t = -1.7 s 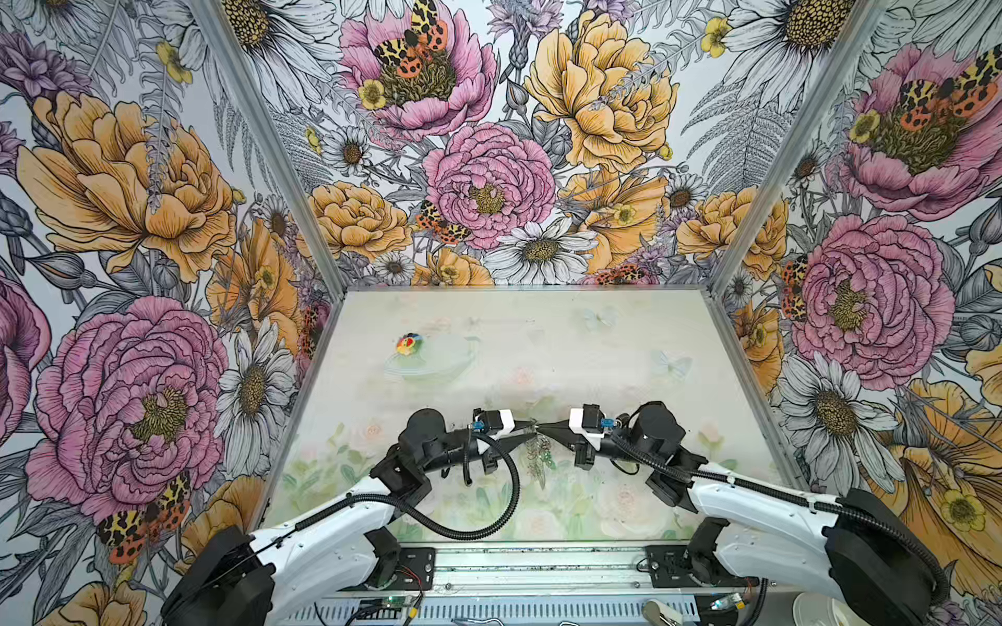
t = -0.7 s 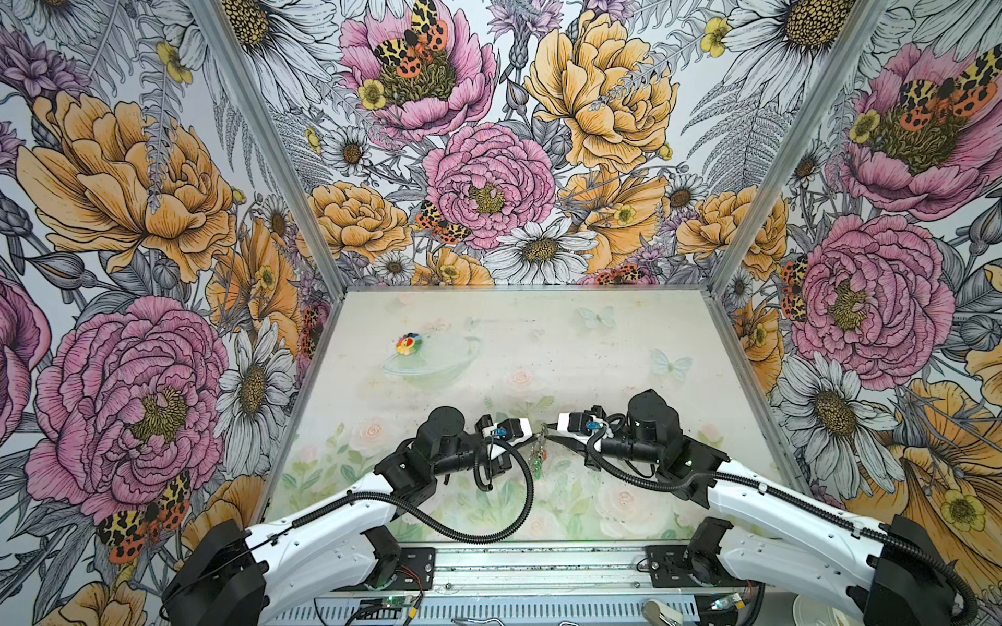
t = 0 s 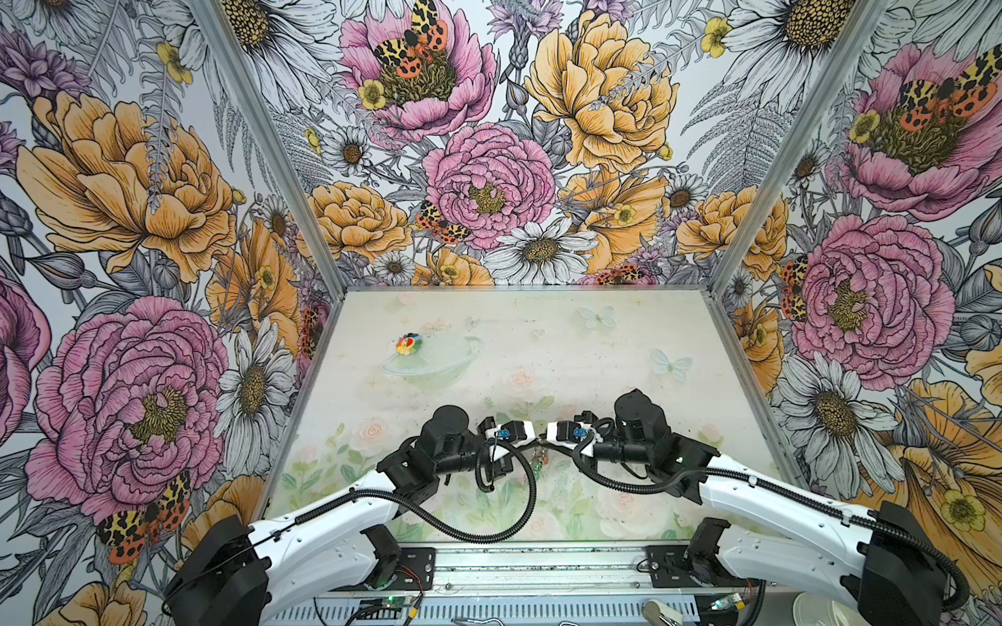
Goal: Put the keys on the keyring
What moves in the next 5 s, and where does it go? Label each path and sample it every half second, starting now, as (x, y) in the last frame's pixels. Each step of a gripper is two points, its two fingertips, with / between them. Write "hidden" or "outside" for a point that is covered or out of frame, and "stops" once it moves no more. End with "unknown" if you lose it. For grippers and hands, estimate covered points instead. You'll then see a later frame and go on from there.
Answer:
metal keyring plate with tagged keys: (540, 452) (541, 452) (542, 452) (542, 449) (545, 445) (543, 442) (534, 428) (535, 422) (538, 421) (524, 415) (526, 418)
robot's left gripper: (537, 442)/(537, 442) (537, 442)/(537, 443) (539, 437)/(540, 440) (539, 433)/(540, 437) (537, 431)/(538, 433) (533, 426)/(534, 431) (512, 403)/(521, 414) (499, 421)/(513, 431) (510, 441)/(526, 454) (511, 439)/(528, 448) (502, 426)/(519, 435)
robot's right gripper: (539, 444)/(540, 438) (539, 442)/(539, 441) (542, 436)/(542, 436) (542, 429)/(542, 429) (535, 422)/(536, 422) (538, 416)/(538, 416) (540, 409)/(540, 409) (539, 405)/(539, 404) (534, 396)/(534, 396) stops

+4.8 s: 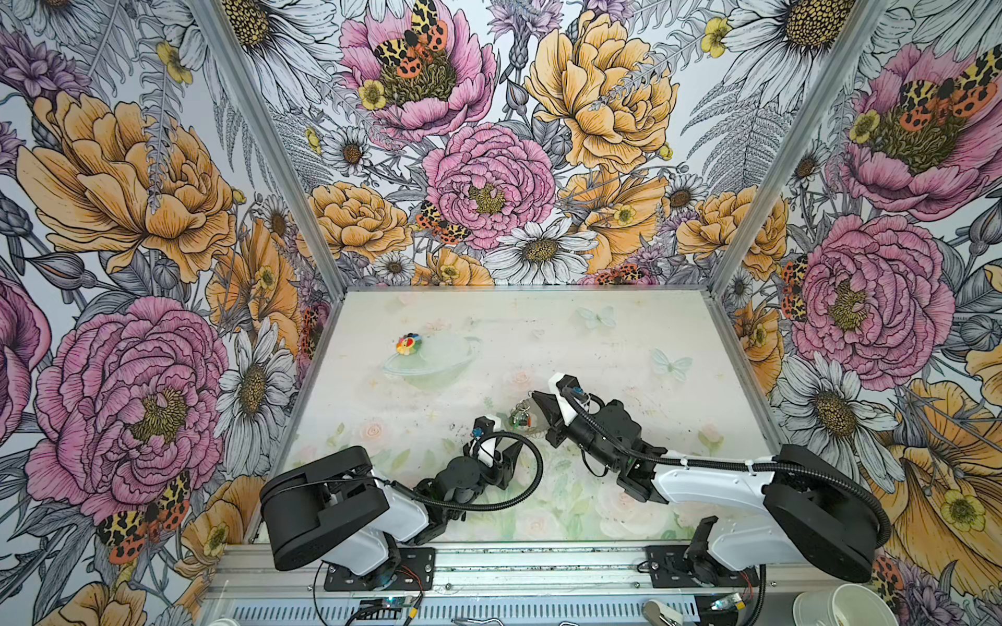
metal keyring plate with tagged keys: (524, 418) (528, 418) (531, 418) hidden hidden hidden hidden hidden hidden (476, 382) (473, 387)
robot's left gripper: (505, 433)/(522, 442) (503, 430)/(515, 439) (522, 434)/(522, 434) (530, 405)/(530, 405) (511, 411)/(511, 411) (464, 402)/(464, 402) (453, 383)/(453, 383) (464, 349)/(464, 349) (465, 385)/(465, 386) (472, 399)/(478, 412) (416, 367)/(455, 376)
robot's right gripper: (534, 393)/(535, 393) (537, 394)/(538, 394) (538, 396)/(538, 395) (569, 378)/(584, 369) (625, 373)/(646, 370) (631, 374)/(652, 372) (627, 375)/(652, 372) (626, 375)/(654, 372) (625, 375)/(654, 372) (628, 377)/(658, 374) (654, 371)/(686, 372)

